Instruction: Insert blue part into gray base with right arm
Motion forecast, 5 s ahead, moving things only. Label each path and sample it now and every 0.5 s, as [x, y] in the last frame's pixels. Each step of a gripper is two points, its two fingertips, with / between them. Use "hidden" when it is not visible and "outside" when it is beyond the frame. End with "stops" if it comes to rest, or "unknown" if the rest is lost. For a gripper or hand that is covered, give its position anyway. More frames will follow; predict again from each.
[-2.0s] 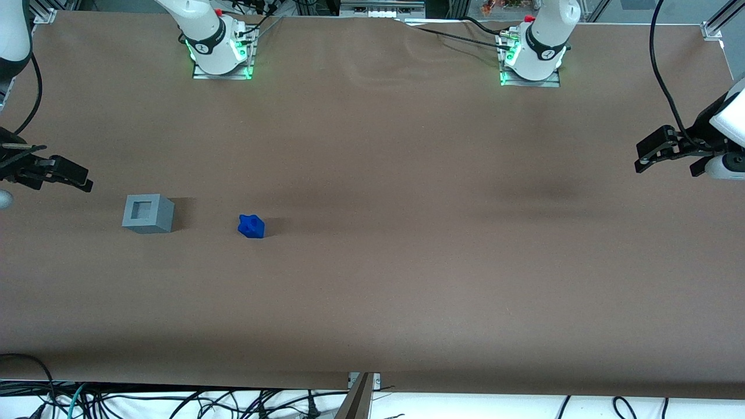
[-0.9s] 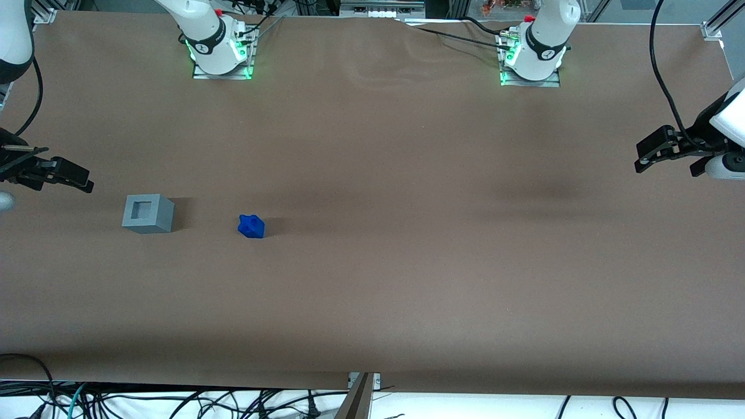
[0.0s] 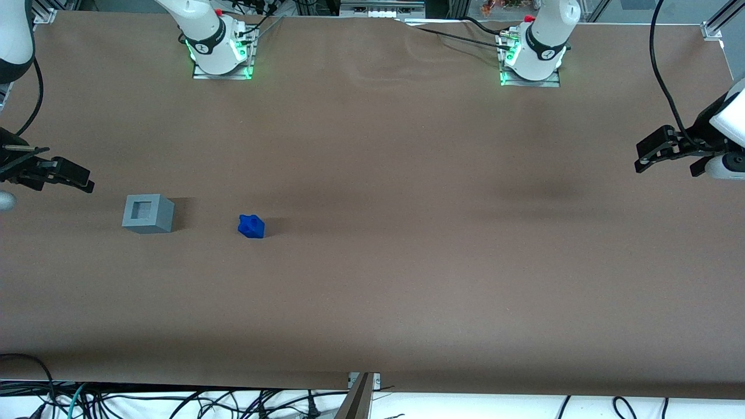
blue part: [251, 227] [251, 227] [251, 227] [251, 227] [251, 227] [251, 227] [251, 227] [251, 227] [251, 227] [235, 230] [174, 222]
gripper: [44, 187]/[90, 189] [45, 187]/[90, 189] [55, 190]/[100, 191] [141, 222]/[182, 218] [191, 233]/[228, 232] [219, 230]/[253, 229] [226, 228]/[259, 227] [231, 227]/[256, 226] [239, 225]/[256, 225] [231, 227]/[248, 227] [154, 218]/[173, 217]

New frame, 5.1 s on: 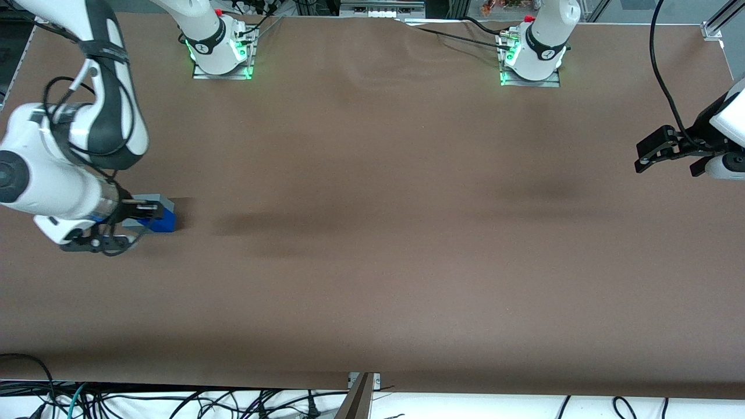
blue part: [160, 220] [135, 214] [131, 210] [129, 208] [131, 207] stops
gripper: [139, 216]/[158, 215] [102, 207]/[121, 206] [110, 206]/[129, 205] [109, 205]/[127, 203] [112, 204]/[130, 202] [116, 205]/[134, 203] [119, 206]/[137, 204] [102, 212]/[137, 207] [69, 223]/[112, 215] [48, 223]/[98, 212] [27, 206]/[77, 199]

